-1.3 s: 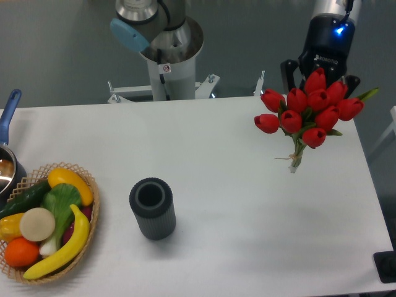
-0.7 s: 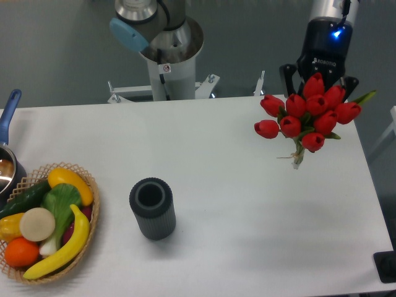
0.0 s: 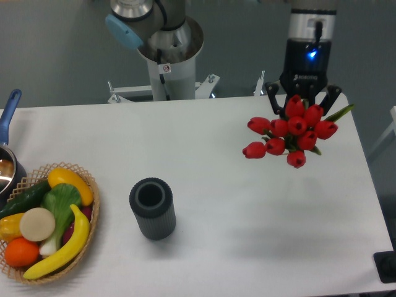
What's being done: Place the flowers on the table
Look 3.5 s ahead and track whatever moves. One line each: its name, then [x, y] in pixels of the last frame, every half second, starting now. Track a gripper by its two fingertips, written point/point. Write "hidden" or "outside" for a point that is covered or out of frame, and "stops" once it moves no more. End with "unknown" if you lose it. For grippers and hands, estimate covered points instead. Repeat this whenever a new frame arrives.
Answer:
red tulip bouquet: [294, 132] [278, 144] [269, 159] [265, 169] [259, 180] [260, 188] [262, 194] [262, 194]
gripper: [305, 135]/[286, 134] [293, 139]/[275, 139] [284, 149]/[267, 149] [282, 159]/[267, 158] [271, 173]/[257, 171] [281, 177]/[250, 172] [306, 162]/[268, 161] [326, 126]/[286, 118]

